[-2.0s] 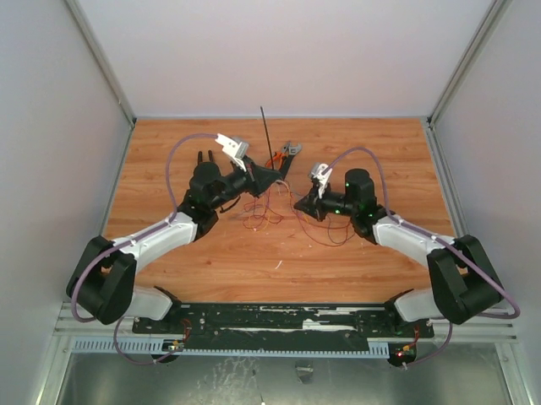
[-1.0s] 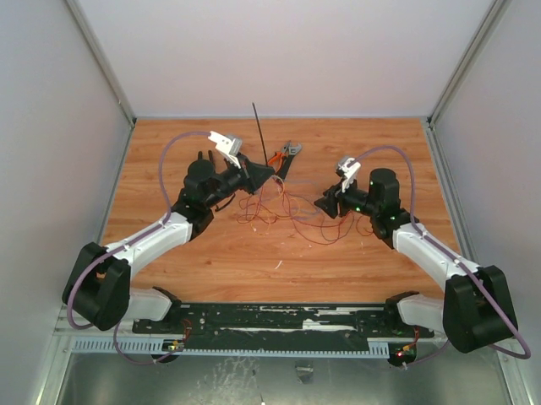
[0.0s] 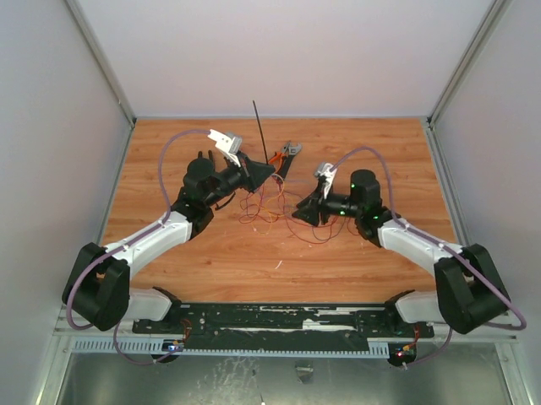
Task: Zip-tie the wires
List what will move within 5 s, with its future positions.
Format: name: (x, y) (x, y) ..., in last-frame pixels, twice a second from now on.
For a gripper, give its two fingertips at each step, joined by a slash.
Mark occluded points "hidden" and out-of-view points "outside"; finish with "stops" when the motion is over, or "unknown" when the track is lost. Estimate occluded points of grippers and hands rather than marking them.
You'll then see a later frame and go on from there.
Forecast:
right gripper: (292, 215)/(297, 205) (281, 210)/(286, 203) (276, 203)/(282, 197) (276, 201)/(281, 196) (277, 199)/(281, 196) (282, 199)/(284, 197) (296, 202)/(297, 200) (309, 206)/(311, 203) (320, 208)/(322, 205) (317, 204)/(321, 201) (315, 201)/(319, 197)

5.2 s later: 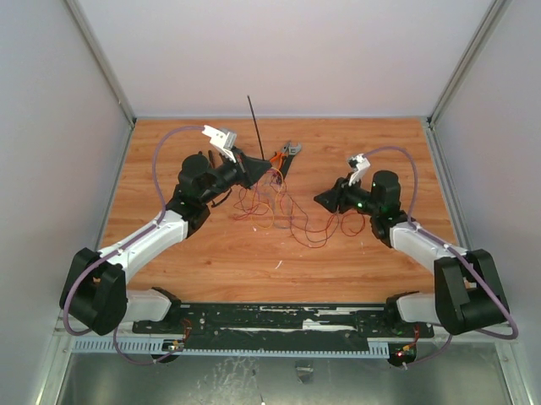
right gripper: (314, 199)/(319, 195) (299, 194)/(303, 191) (285, 189)/(287, 186) (295, 192)/(297, 190) (313, 195)/(315, 193) (321, 197)/(323, 195) (318, 196)/(322, 192) (293, 197)/(299, 193) (280, 196)/(285, 193) (288, 196)/(290, 193) (308, 198)/(310, 195)

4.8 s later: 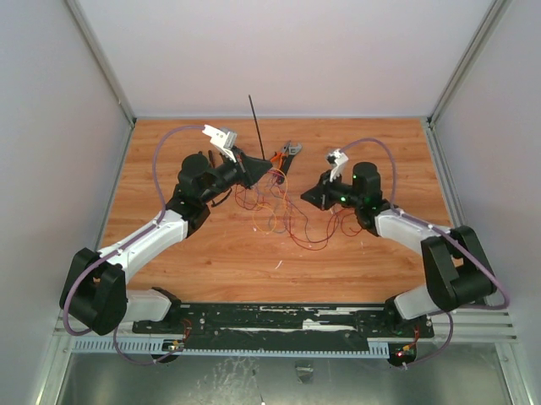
right gripper: (300, 197)/(302, 195) (322, 199)/(324, 196) (335, 200)/(337, 198) (340, 201)/(342, 199) (330, 201)/(334, 197) (299, 200)/(307, 193) (278, 196)/(284, 189) (283, 194)/(285, 192) (305, 193)/(307, 192) (317, 191)/(321, 187) (311, 183)/(321, 174)

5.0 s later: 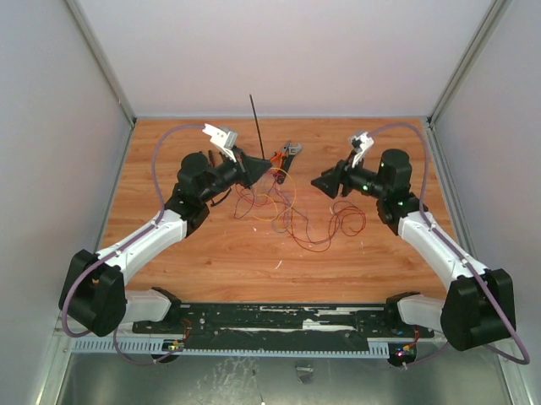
black zip tie: (258, 130) (263, 132) (265, 132) (264, 129) (261, 120) (262, 122) (270, 127) (304, 137) (347, 123) (304, 140) (271, 167)
bundle of colored wires: (299, 209) (301, 211) (302, 211) (302, 210) (302, 207) (305, 208) (307, 210) (318, 215) (350, 217) (339, 225) (324, 232)
left gripper: (273, 163)/(272, 165) (276, 165)/(275, 168) (277, 165)/(276, 168) (278, 163)/(277, 165) (278, 157)/(277, 159) (282, 160)/(281, 163) (289, 164)/(288, 167) (318, 176)/(317, 180) (364, 171)/(364, 174) (327, 178)/(326, 181) (296, 197)/(295, 201)
right gripper: (310, 183)/(321, 173) (273, 152)/(283, 139) (261, 159)/(266, 149) (261, 153)/(263, 149) (259, 145)/(261, 142) (260, 143)/(262, 141) (277, 143)/(280, 140) (348, 146)/(360, 139) (395, 164)/(404, 160) (394, 166)/(403, 162) (390, 170)/(399, 166)

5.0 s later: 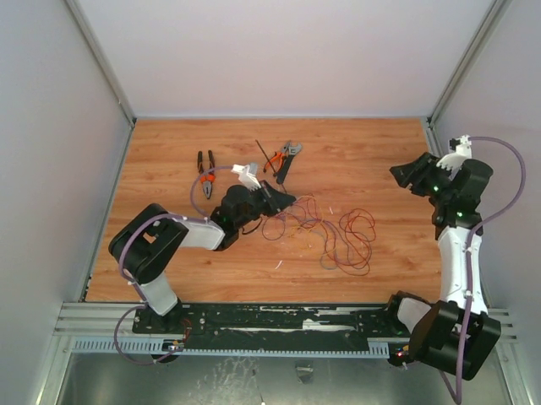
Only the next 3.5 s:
black zip tie: (271, 167) (249, 165) (252, 180) (250, 179) (254, 183) stops
left gripper: (297, 197)/(295, 201) (276, 190)/(275, 194) (278, 191)/(275, 196) (274, 185)/(268, 197) (223, 177)/(251, 190) (195, 179)/(227, 182) (173, 195)/(210, 191) (151, 211)/(193, 199)
right gripper: (390, 170)/(399, 166) (382, 170)/(392, 167) (381, 170)/(391, 167) (382, 170)/(392, 167) (382, 177)/(399, 171) (380, 188)/(403, 177) (376, 199)/(392, 184) (371, 209)/(381, 191)

